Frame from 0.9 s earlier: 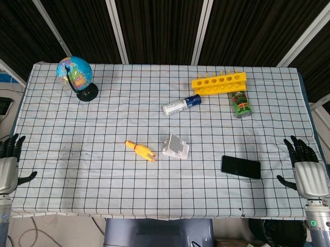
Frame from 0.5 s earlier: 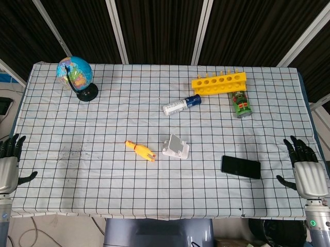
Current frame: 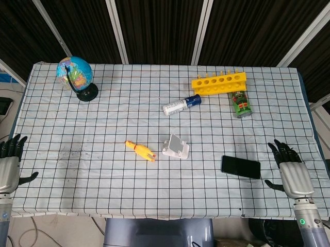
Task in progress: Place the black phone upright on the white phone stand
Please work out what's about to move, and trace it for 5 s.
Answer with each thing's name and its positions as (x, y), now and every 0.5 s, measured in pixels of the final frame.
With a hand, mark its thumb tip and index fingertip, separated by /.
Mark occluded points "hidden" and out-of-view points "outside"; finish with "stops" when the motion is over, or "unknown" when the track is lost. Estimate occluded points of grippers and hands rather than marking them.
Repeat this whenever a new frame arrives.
black phone: (241, 167) (241, 167) (241, 167) (241, 167) (241, 167) (241, 167) (241, 167) (241, 167) (237, 162) (227, 149) (202, 144)
right hand: (266, 181)/(268, 143) (241, 181)/(239, 149) (233, 178)/(231, 152) (234, 178)/(233, 154) (236, 178)/(236, 155) (236, 178)/(236, 156) (236, 177)/(236, 156) (235, 177)/(236, 157) (231, 172)/(233, 152) (221, 159)/(226, 140) (197, 153)/(200, 136)

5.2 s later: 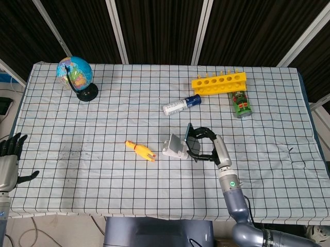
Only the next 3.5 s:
black phone: (192, 142) (181, 137) (179, 137) (177, 139) (177, 139) (176, 140) (175, 141) (174, 142)
right hand: (188, 151)/(190, 134) (177, 146)/(179, 128) (174, 146)/(177, 129) (172, 148)/(175, 130) (171, 148)/(174, 131) (171, 149)/(173, 132) (171, 150)/(175, 130) (170, 153)/(181, 123)

